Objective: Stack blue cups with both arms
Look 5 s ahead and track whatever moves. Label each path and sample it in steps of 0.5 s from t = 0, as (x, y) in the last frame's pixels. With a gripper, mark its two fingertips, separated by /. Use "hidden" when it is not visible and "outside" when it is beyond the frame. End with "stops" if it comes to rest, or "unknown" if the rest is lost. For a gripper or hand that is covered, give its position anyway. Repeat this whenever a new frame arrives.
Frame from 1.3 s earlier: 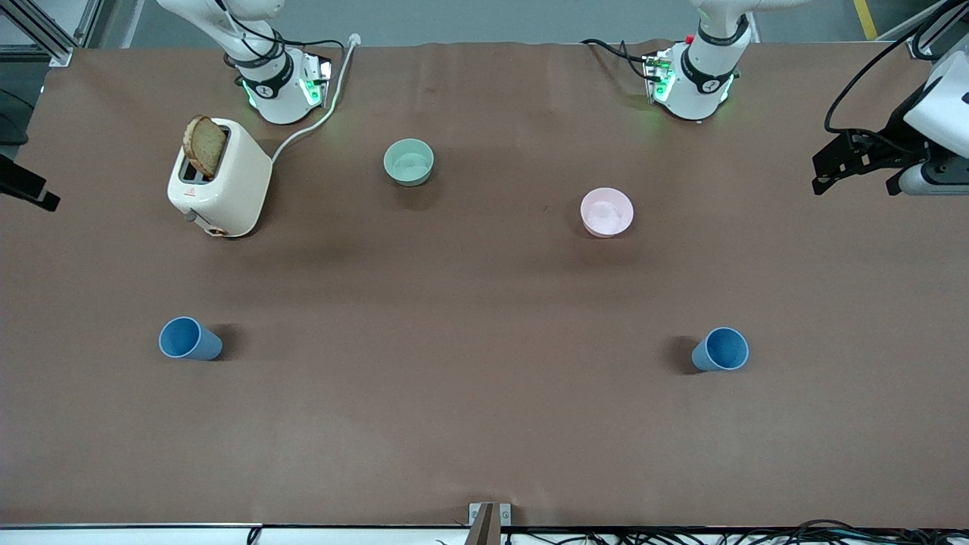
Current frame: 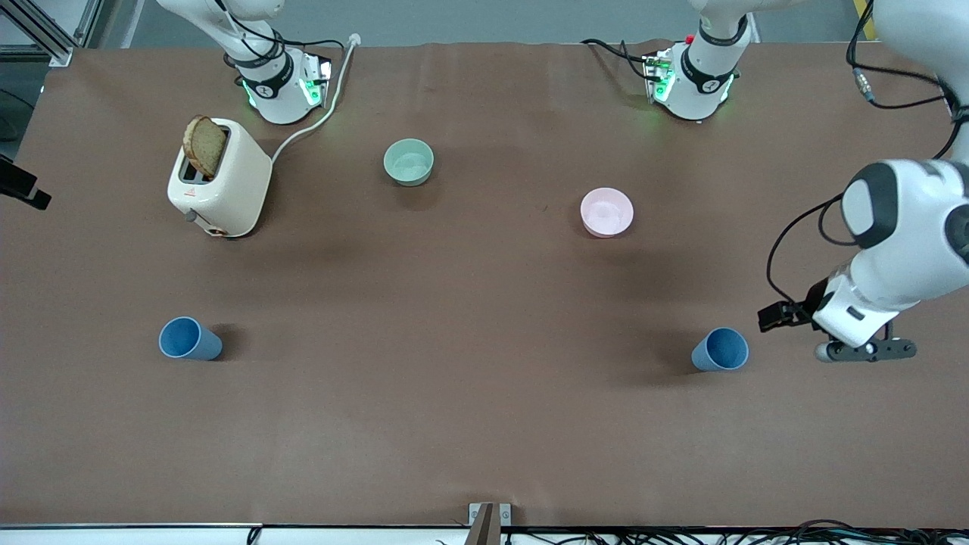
blue cup: (189, 339) (189, 339) (189, 339) (189, 339) (190, 340) (206, 331) (238, 306) (379, 253) (474, 249) (504, 257) (506, 261)
blue cup: (721, 350) (721, 350) (719, 350) (674, 340) (567, 303) (510, 277) stops
robot's left gripper: (765, 326)/(813, 324) (730, 345)/(767, 343) (735, 348)/(740, 348) (709, 347)/(711, 347) (563, 292)/(565, 292) (520, 273)/(523, 272) (518, 285)/(542, 274) (639, 274)/(688, 252) (783, 227)/(849, 209) (826, 201)/(894, 191) (832, 182)/(898, 178)
robot's right gripper: outside/(47, 204) (45, 286)/(98, 294) (115, 343)/(160, 345) (140, 345)/(181, 345) (160, 344)/(178, 344) (159, 333)/(161, 333) (184, 308)/(186, 308) (360, 249)/(363, 250) (464, 243)/(466, 244) (483, 253)/(485, 253) (486, 255)/(488, 255)

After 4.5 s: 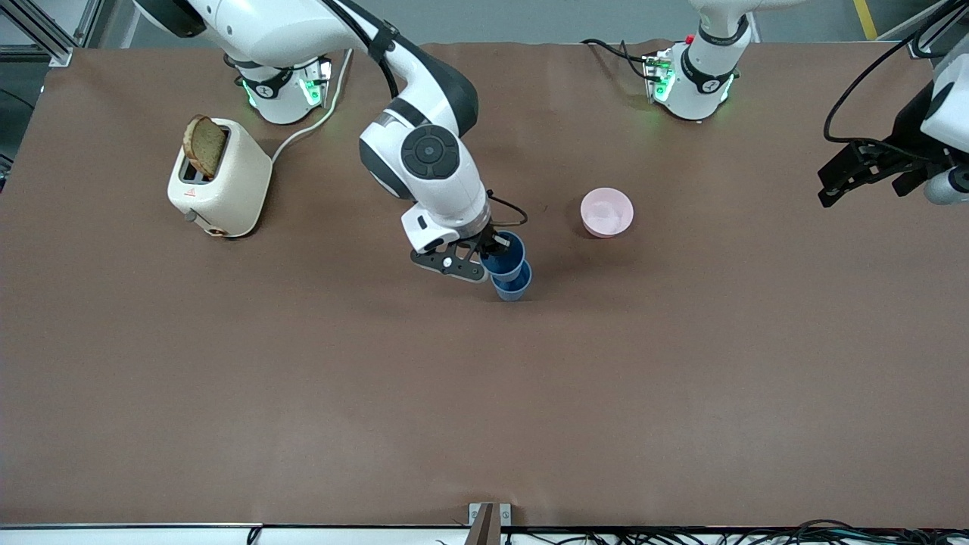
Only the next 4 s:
robot's left gripper: (826, 201)/(893, 191) (832, 183)/(898, 178) (816, 178)/(882, 176) (818, 170)/(884, 169) stops
robot's right gripper: (483, 253)/(485, 253) (486, 255)/(488, 255) (482, 263)/(484, 264) (484, 262)/(486, 262) (488, 258)/(490, 259) (484, 257)/(496, 260) (444, 266)/(488, 277) (207, 251)/(263, 273) (35, 205)/(99, 220)

